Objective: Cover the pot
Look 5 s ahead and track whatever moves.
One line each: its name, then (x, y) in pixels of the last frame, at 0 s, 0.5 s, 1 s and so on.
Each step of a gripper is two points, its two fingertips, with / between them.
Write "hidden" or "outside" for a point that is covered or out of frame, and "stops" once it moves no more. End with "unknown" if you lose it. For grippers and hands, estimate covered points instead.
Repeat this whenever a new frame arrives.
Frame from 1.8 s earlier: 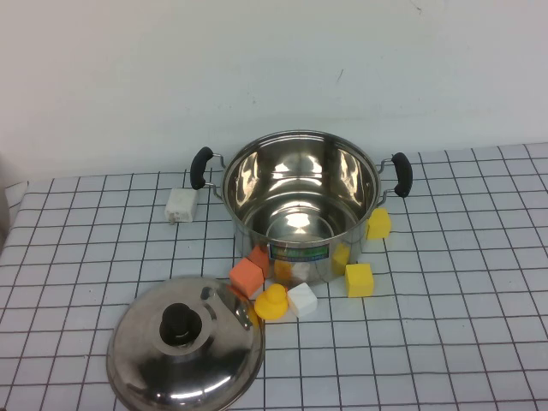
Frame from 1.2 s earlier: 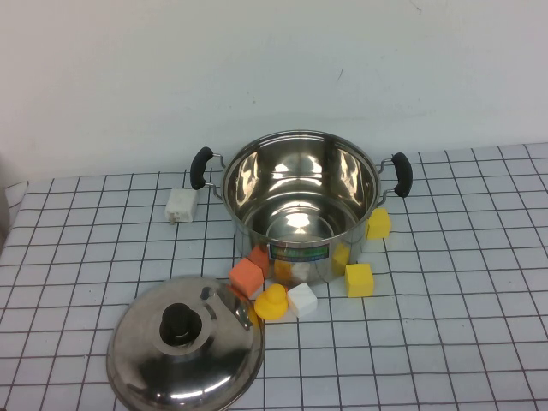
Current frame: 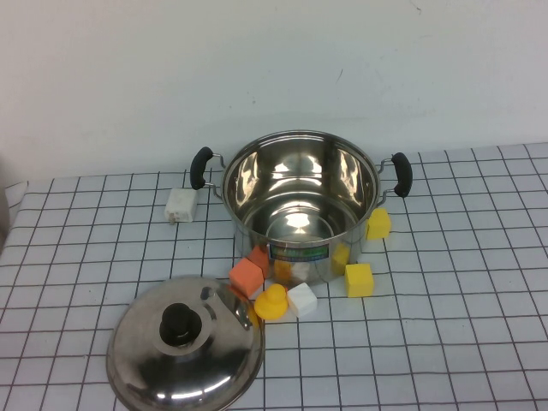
steel pot lid with black knob: (186, 345) (186, 345) (186, 345) (186, 345) (186, 345) (186, 345) (185, 345) (184, 345) (177, 337) (145, 294) (128, 243)
robot's left gripper: outside outside outside (33, 200)/(33, 200) (148, 269)/(165, 273) (152, 331)/(195, 342) (155, 297)/(199, 306) (162, 313)/(200, 320) (164, 312)/(187, 316) (118, 260)/(145, 262) (91, 203)/(122, 205)

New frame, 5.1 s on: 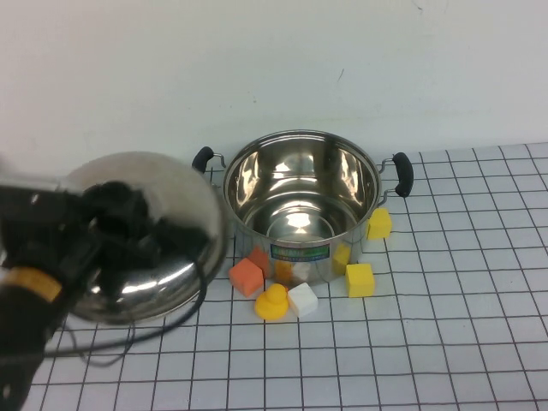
steel pot lid with black knob: (136, 237) (261, 158) (299, 161) (303, 169) (303, 173) (303, 178) (303, 179) (304, 178) (304, 176) (296, 172) (305, 183)
robot's left gripper: (109, 190)/(139, 193) (241, 87)/(268, 90) (286, 117)/(310, 121) (292, 124)/(316, 129) (295, 139)/(317, 145) (297, 131)/(319, 136) (295, 138)/(317, 144) (296, 134)/(318, 139) (296, 133)/(318, 139) (283, 131)/(306, 132) (298, 142)/(320, 148)

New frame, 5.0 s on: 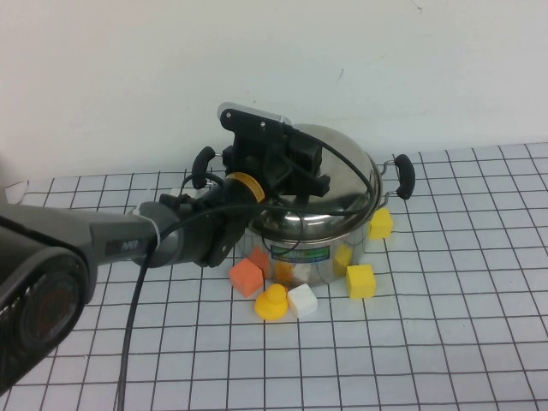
robot's left gripper: (298, 142)/(320, 148) (302, 146)/(324, 150) (291, 114)/(328, 122) (253, 28)/(257, 29) (108, 53)/(108, 53) outside outside outside outside outside outside

